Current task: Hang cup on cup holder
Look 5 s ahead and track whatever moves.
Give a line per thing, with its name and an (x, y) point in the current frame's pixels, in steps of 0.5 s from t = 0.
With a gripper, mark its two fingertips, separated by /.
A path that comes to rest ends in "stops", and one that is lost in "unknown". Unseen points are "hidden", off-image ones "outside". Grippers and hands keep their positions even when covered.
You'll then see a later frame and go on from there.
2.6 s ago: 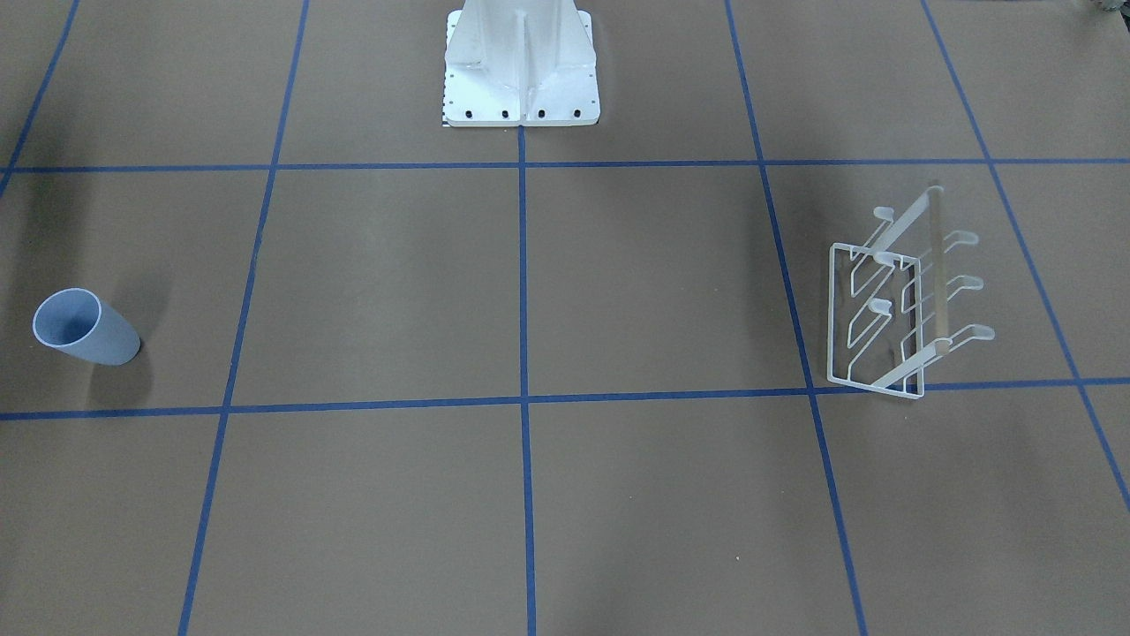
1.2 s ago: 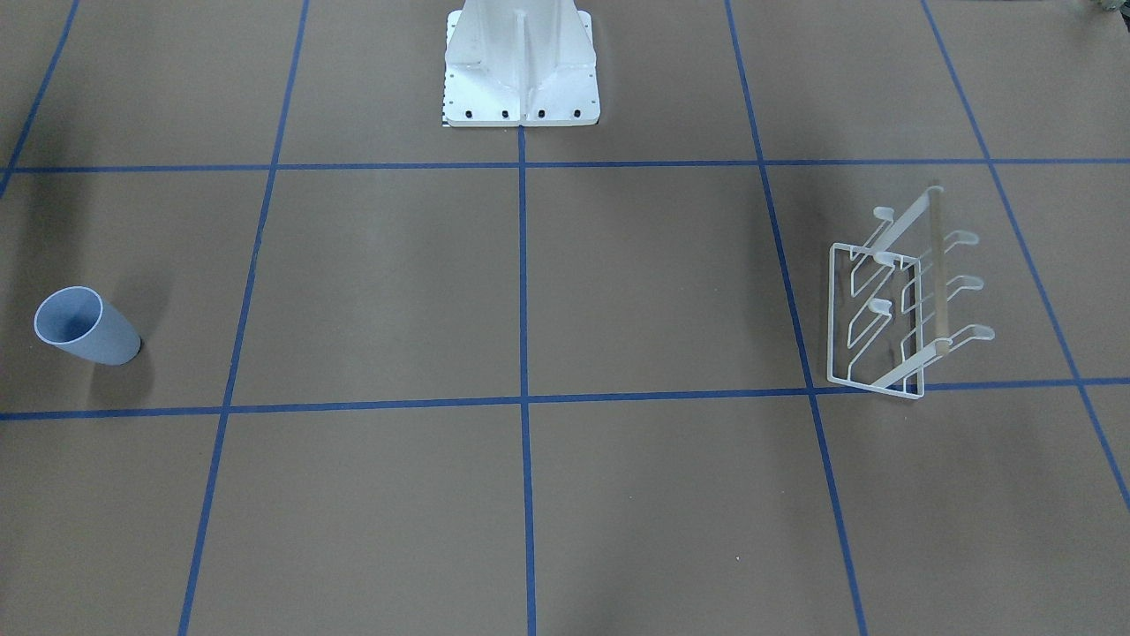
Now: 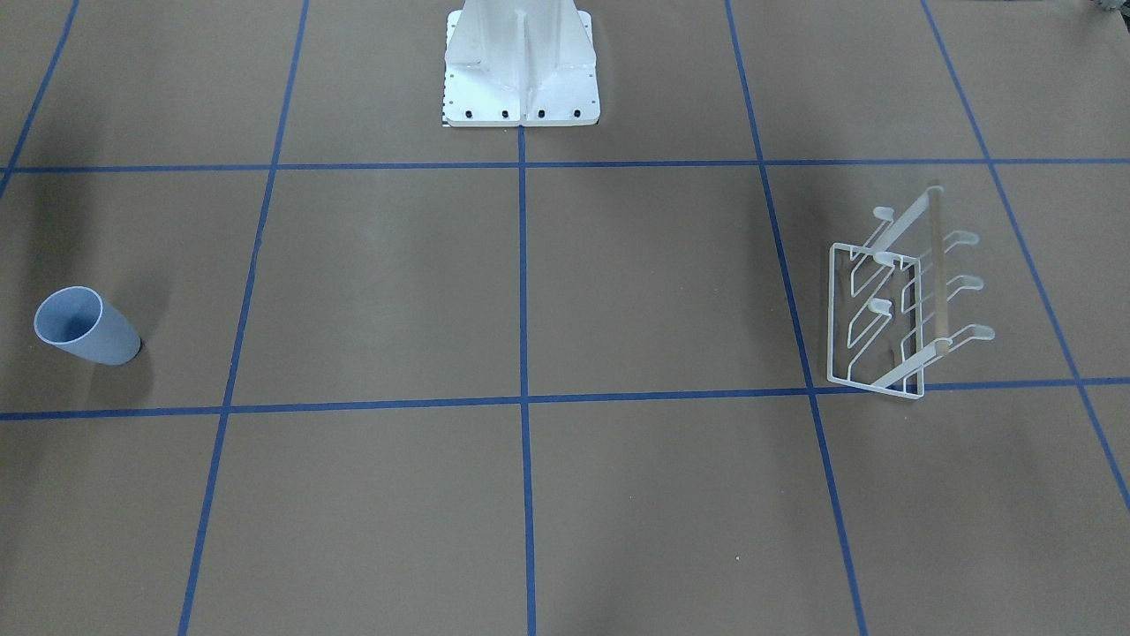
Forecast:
light blue cup: (87, 327) (87, 327) (87, 327) (88, 327) (89, 327) (99, 324) (126, 319) (192, 307) (259, 258) (326, 209) (373, 122)
robot's left gripper: outside outside outside outside outside outside outside outside outside (1042, 266)/(1014, 238) (854, 206)/(849, 165)
robot's right gripper: outside outside (14, 312)/outside (50, 322)/outside (68, 322)/outside (71, 329)/(61, 331) (86, 323)/(83, 324) (170, 319)/(167, 320) (252, 293)/(249, 294) (306, 222)/(305, 224) (354, 143)/(353, 146)

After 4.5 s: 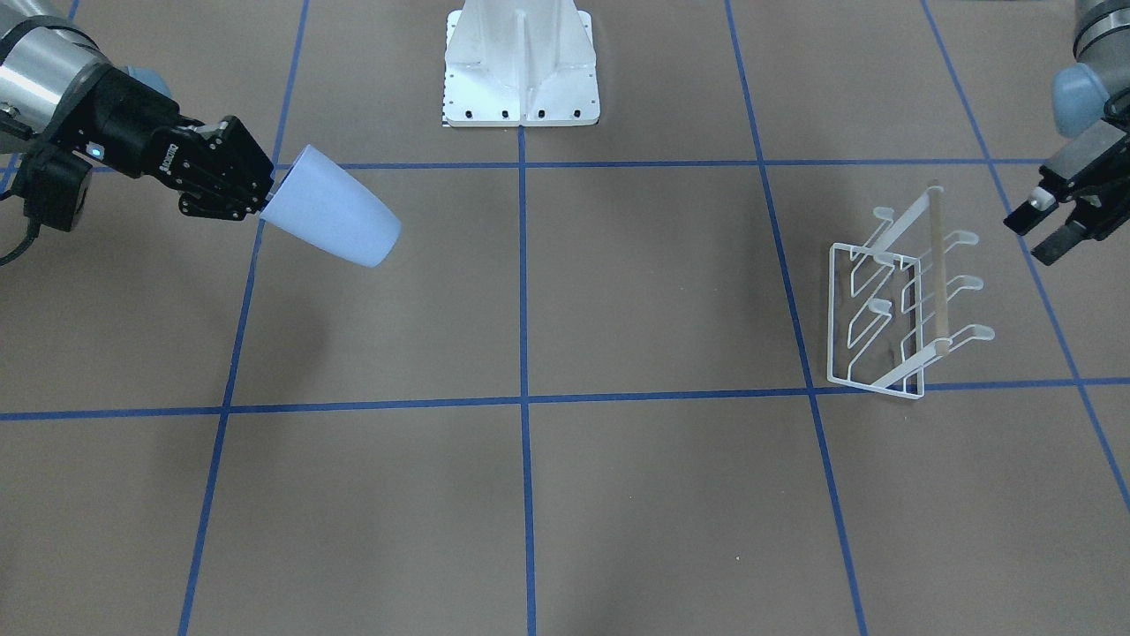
light blue cup: (328, 207) (375, 118) (418, 56) (441, 22) (448, 14) (457, 11) (463, 8) (466, 7) (469, 4) (471, 0) (513, 65)
robot's left gripper: (1035, 264)/(1008, 235) (845, 203)/(840, 162) (628, 118)/(629, 62) (539, 71)/(541, 14) (521, 60)/(522, 3) (515, 54)/outside (506, 50)/outside (502, 43)/outside (500, 30)/outside (502, 19)/outside (524, 60)/(514, 7)
robot's right gripper: (308, 219)/(307, 221) (356, 140)/(355, 143) (412, 63)/(411, 66) (428, 35)/(428, 39) (435, 28)/(435, 32) (444, 26)/(444, 30) (451, 25)/(451, 29) (454, 26)/(454, 29) (450, 9)/(449, 47) (401, 22)/(401, 100) (304, 181)/(274, 242)

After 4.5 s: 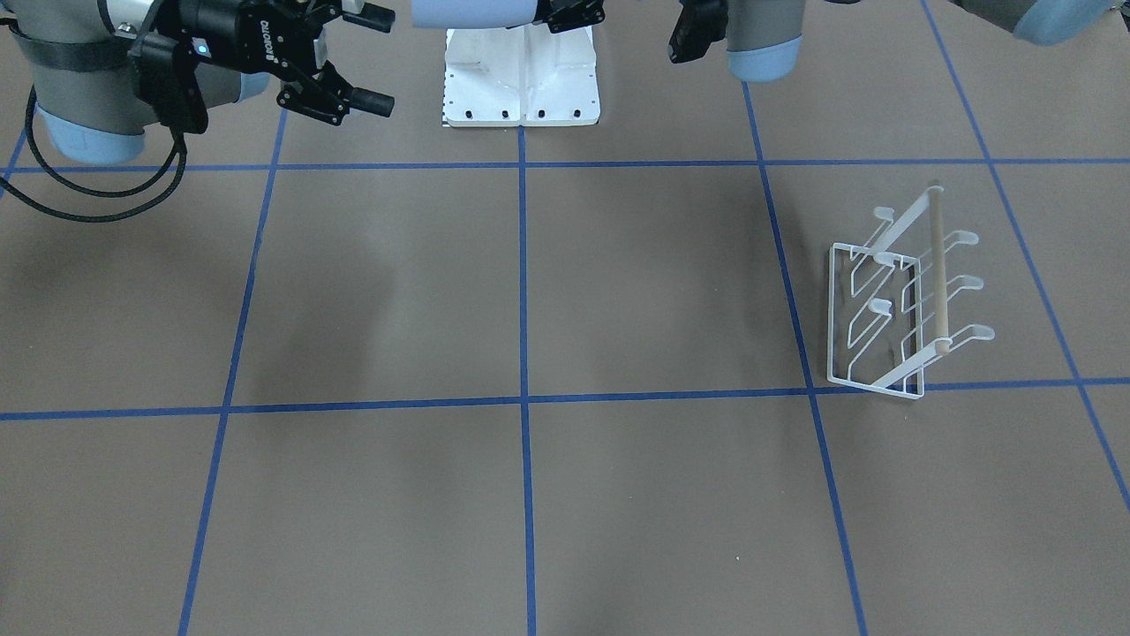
light blue cup: (471, 0) (514, 68) (557, 136) (629, 180) (727, 201) (824, 223) (881, 273) (895, 292) (895, 295) (895, 298) (884, 307)
robot's left gripper: (503, 20)/outside (525, 63)/(515, 10) (573, 141)/(540, 99) (701, 211)/(650, 191) (797, 213)/(738, 205) (880, 213)/(814, 210) (935, 270)/(868, 268) (946, 310)/(880, 308) (946, 310)/(881, 307) (938, 299)/(876, 295) (941, 300)/(879, 296)
robot's right gripper: (398, 28)/(397, 105) (298, 187)/(267, 248) (147, 312)/(78, 345) outside outside outside outside outside outside stops

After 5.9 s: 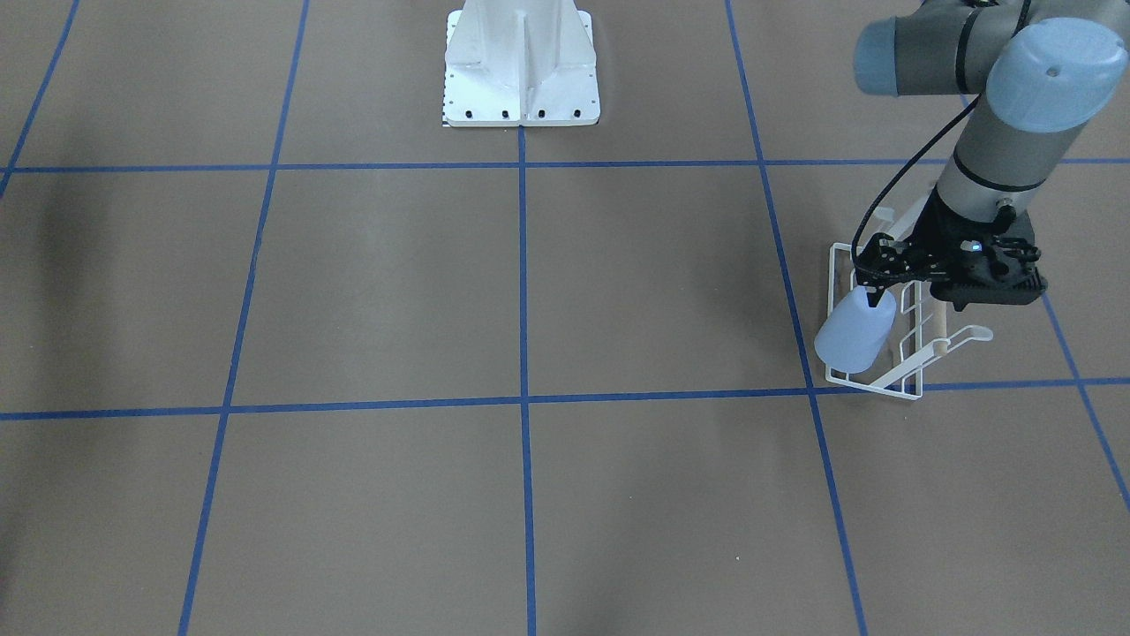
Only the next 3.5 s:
robot's left gripper: (953, 308)/(874, 303) (982, 313)/(903, 304) (1112, 309)/(1025, 301) outside outside outside stops

